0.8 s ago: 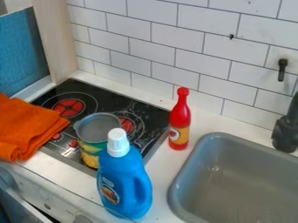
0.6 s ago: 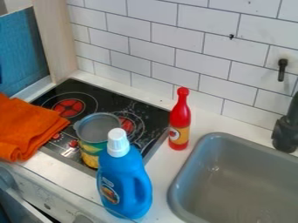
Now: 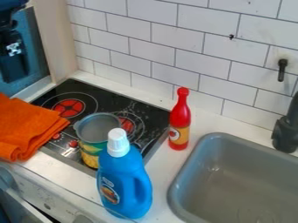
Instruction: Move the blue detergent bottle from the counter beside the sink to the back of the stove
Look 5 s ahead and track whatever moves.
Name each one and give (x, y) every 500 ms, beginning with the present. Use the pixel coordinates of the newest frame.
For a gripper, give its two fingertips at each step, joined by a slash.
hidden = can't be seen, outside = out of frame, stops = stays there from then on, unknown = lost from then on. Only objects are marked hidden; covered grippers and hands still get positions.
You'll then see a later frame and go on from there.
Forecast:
blue detergent bottle: (124, 176) (124, 176) (124, 176) (124, 176) (125, 177) (124, 175) (136, 135) (121, 79) (96, 56) (90, 60) (84, 64)
black robot gripper: (1, 71)/(14, 81) (79, 93)/(101, 112) (98, 110)/(122, 137) (97, 123)/(122, 154) (100, 135)/(121, 157) (103, 141)/(119, 154) (107, 96)/(125, 107) (93, 47)/(108, 57) (73, 29)/(85, 37) (69, 34)/(80, 40) (65, 38)/(75, 43)

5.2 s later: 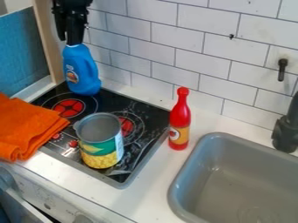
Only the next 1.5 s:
black robot gripper: (64, 40)/(74, 45) (60, 41)/(74, 47) (48, 43)/(67, 52) (25, 54)/(48, 67)

